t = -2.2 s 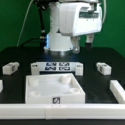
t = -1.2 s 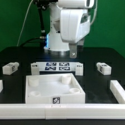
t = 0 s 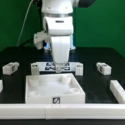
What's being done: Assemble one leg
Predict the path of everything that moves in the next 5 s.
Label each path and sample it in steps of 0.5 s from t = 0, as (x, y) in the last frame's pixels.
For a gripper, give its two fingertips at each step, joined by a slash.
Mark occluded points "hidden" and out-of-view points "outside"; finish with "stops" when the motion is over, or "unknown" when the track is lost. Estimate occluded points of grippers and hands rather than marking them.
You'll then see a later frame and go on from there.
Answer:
white square tabletop: (54, 89) (54, 90) (54, 90) (54, 91) (54, 91) (57, 91) (74, 92) (87, 93) (90, 93) stops
gripper: (58, 70)/(55, 62) (53, 82)/(50, 71) (53, 82)/(51, 73) (52, 79)/(51, 77) (52, 79)/(51, 78) (57, 79)/(57, 78) (74, 79)/(74, 78) (86, 81)/(85, 80) (87, 80)/(87, 78) (87, 79)/(87, 77) (88, 84)/(86, 73)

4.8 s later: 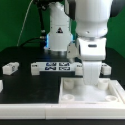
gripper: (87, 81)/(87, 75) (88, 84)/(86, 72) (86, 75)/(86, 64) (85, 66)/(88, 56) (81, 65)/(92, 57) (84, 63)/(100, 59) (90, 64)/(105, 61) (97, 65)/(111, 62) (96, 64)/(111, 62) (98, 66)/(112, 64) (97, 69)/(111, 66)

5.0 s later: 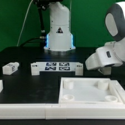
white table leg with tags: (104, 69) (103, 69) (103, 66) (104, 54) (104, 52) (102, 53) (104, 53) (110, 51) (120, 57) (119, 58) (114, 63)
gripper: (97, 69)/(111, 66) (101, 68)/(107, 67) (101, 68)/(107, 67) (101, 50)/(107, 49) (102, 51)/(108, 50) (98, 51)/(105, 51) (100, 51)/(108, 50) (104, 48)/(112, 47) (115, 55)/(123, 53) (114, 56)/(123, 54) (108, 59)/(117, 58)

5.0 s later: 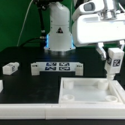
white table leg with tags: (114, 63) (114, 68) (113, 71) (116, 79) (114, 85) (115, 87) stops
gripper: (108, 59)/(117, 58) (108, 65)/(117, 64) (106, 68)/(115, 67) (108, 75)/(118, 73) (107, 81)/(116, 79) (108, 84)/(118, 83) (103, 85)/(122, 82) (102, 83)/(124, 80) (103, 75)/outside (105, 77)/outside (103, 77)/outside

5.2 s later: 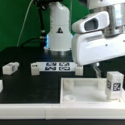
gripper: (103, 77)/outside (100, 79)/(124, 75) (100, 80)/(124, 75) (107, 79)/(118, 77) (107, 78)/(119, 77) (109, 77)/(119, 79) (107, 77)/outside (104, 80)/outside (105, 83)/outside (108, 82)/(122, 79) (111, 82)/(120, 79)

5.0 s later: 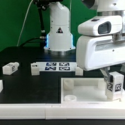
white square tabletop: (91, 94) (91, 94) (91, 94) (91, 94) (91, 94) (91, 94) (88, 94) (87, 94) (90, 94) stops
white table leg with tags: (114, 87) (115, 88) (114, 88) (114, 88) (114, 88) (114, 88) (112, 88) (111, 88) (113, 89) stops
gripper: (111, 82)/(120, 79) (109, 81)/(121, 81) (108, 80)/(119, 82) (103, 79)/(124, 83) (102, 82)/outside (104, 84)/(124, 81) (103, 85)/(117, 81) (106, 84)/(115, 83) (107, 84)/(119, 84) (109, 83)/(120, 86) (106, 82)/(124, 86)

